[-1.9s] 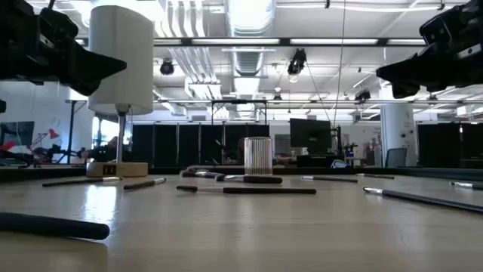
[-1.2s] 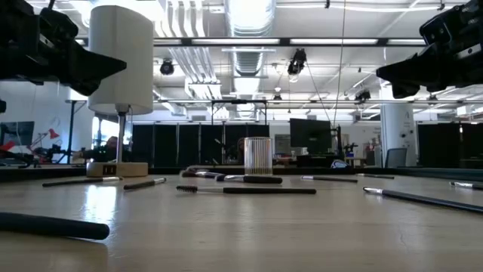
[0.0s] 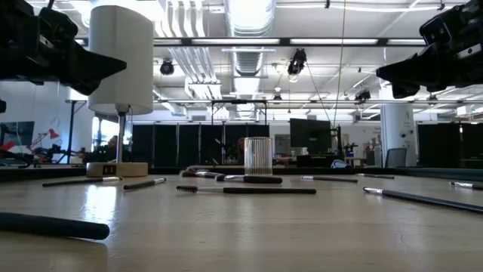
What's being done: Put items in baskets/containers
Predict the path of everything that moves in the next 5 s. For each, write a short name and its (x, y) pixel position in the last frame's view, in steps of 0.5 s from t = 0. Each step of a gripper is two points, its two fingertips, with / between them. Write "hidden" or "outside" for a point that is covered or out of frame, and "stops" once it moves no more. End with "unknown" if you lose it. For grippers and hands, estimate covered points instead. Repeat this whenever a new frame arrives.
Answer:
slim black makeup brush: (329, 178) (329, 178) (329, 178) (329, 178) (329, 178) (331, 178) (334, 178) (325, 170) (297, 148) (269, 127) (256, 138)
robot's right gripper: (379, 73)/(378, 73) (379, 31)/(378, 31) (351, 32)/(351, 32) (321, 86)/(321, 86) (314, 132)/(316, 133) (303, 169)/(309, 170) (303, 179)/(306, 180) (299, 162)/(299, 162) (256, 86)/(256, 86) (255, 79)/(255, 79) (249, 116)/(249, 116)

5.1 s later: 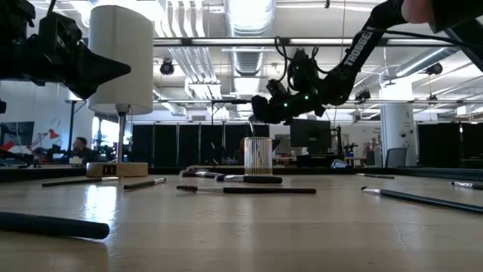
slim black makeup brush: (83, 181) (83, 181) (83, 181) (83, 181) (83, 181) (83, 181) (99, 170) (115, 158) (131, 147) (192, 97) (229, 86)
robot's left gripper: (129, 80)/(128, 80) (129, 80)/(129, 80) (129, 92)/(129, 92) (139, 93)/(139, 93) (125, 134)/(128, 133) (113, 161)/(120, 164) (112, 173)/(119, 176) (121, 174)/(121, 174) (162, 128)/(162, 128) (208, 73)/(208, 73) (246, 49)/(246, 49)
robot's right gripper: (249, 119)/(249, 119) (256, 117)/(258, 118) (274, 107)/(274, 107) (298, 83)/(298, 83) (303, 78)/(303, 78) stops

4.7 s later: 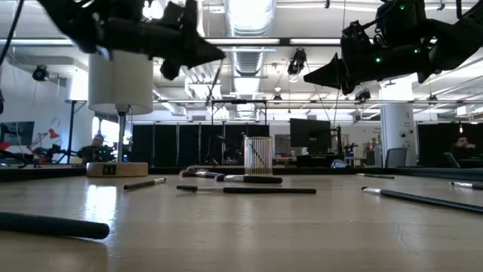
slim black makeup brush: (216, 78) (238, 91) (261, 104) (259, 137) (260, 152) stops
robot's left gripper: (225, 54)/(225, 54) (252, 56)/(252, 56) (259, 82)/(259, 82) (258, 116)/(258, 116) (251, 110)/(253, 109) (241, 88)/(241, 88) (204, 107)/(204, 107) (190, 115)/(190, 115) (189, 118)/(189, 117) stops
robot's right gripper: (303, 79)/(303, 79) (303, 79)/(303, 79) (303, 78)/(303, 78) (303, 78)/(303, 78) (303, 78)/(303, 78) (303, 78)/(303, 79) (313, 104)/(313, 104) (312, 127)/(313, 128) (349, 158)/(357, 157) (349, 172)/(354, 172) (355, 175)/(360, 174)

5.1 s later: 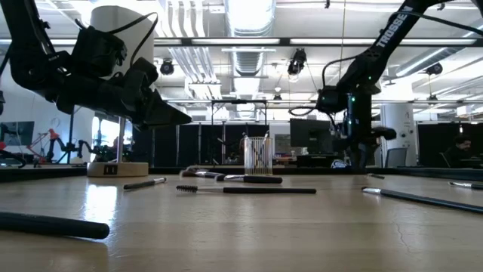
fine-tipped black makeup brush: (374, 176) (377, 176) (381, 176) (385, 176) (371, 176) (352, 176) (332, 172) (314, 166) (295, 159) (288, 155) (280, 151)
robot's left gripper: (189, 120)/(189, 120) (189, 120)/(189, 120) (188, 122)/(188, 122) (188, 122)/(188, 122) (188, 122)/(188, 122) (188, 123)/(188, 123) (196, 133)/(196, 131) (243, 141)/(246, 139) (252, 143)/(255, 142) (255, 140)/(258, 139) (256, 141)/(256, 141)
robot's right gripper: (356, 170)/(361, 168) (373, 172)/(378, 170) (377, 171)/(379, 169) (371, 180)/(369, 178) (347, 178)/(347, 178) (332, 174)/(332, 174) (298, 165)/(298, 165) (284, 158)/(284, 158) (275, 148)/(275, 148) (271, 144)/(271, 144) (270, 144)/(270, 144)

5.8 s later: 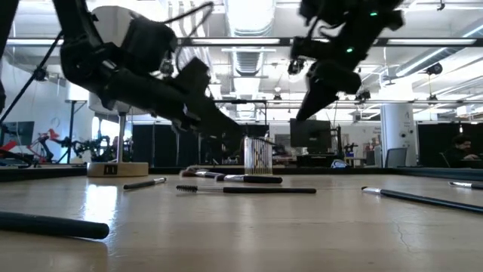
fine-tipped black makeup brush: (266, 142) (233, 79) (241, 57) (253, 47) (265, 37) (268, 34) (267, 32) (268, 35) (266, 36) (269, 56) (262, 101)
robot's left gripper: (236, 127)/(236, 127) (210, 74)/(210, 73) (216, 59)/(216, 59) (241, 48)/(241, 48) (239, 41)/(239, 41) (239, 41)/(239, 41) (239, 41)/(239, 40) (239, 42)/(239, 42) (238, 51)/(239, 48) (223, 62)/(224, 59) (194, 91)/(195, 90)
robot's right gripper: (299, 119)/(299, 119) (312, 78)/(312, 78) (316, 82)/(316, 82) (301, 63)/(301, 63) (287, 43)/(287, 44) (275, 26)/(278, 34) (275, 22)/(276, 26) (277, 27)/(279, 33) (276, 26)/(277, 26) (276, 37)/(276, 37) (256, 92)/(256, 92)

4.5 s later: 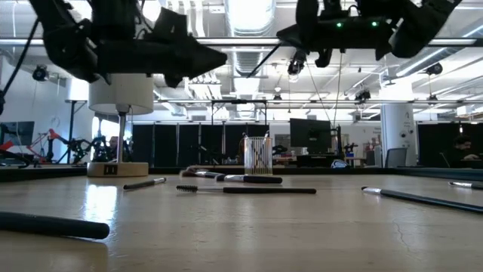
fine-tipped black makeup brush: (269, 56) (262, 101) (258, 140) (257, 149) stops
robot's left gripper: (223, 62)/(224, 59) (194, 91)/(195, 90) (194, 91)/(194, 90) (195, 90)/(195, 89) (194, 93)/(194, 93) (193, 96)/(194, 96) (193, 100)/(193, 99) (192, 101)/(193, 101) (190, 108)/(190, 108) (190, 108)/(190, 108) (188, 112)/(189, 110)
robot's right gripper: (276, 37)/(276, 37) (256, 92)/(256, 92) (251, 127)/(251, 127) (252, 129)/(255, 130) (259, 104)/(260, 104) (281, 88)/(281, 88) (282, 120)/(284, 122) (263, 168)/(268, 170) (262, 171)/(267, 173) (256, 171)/(264, 173) (266, 182)/(269, 182)

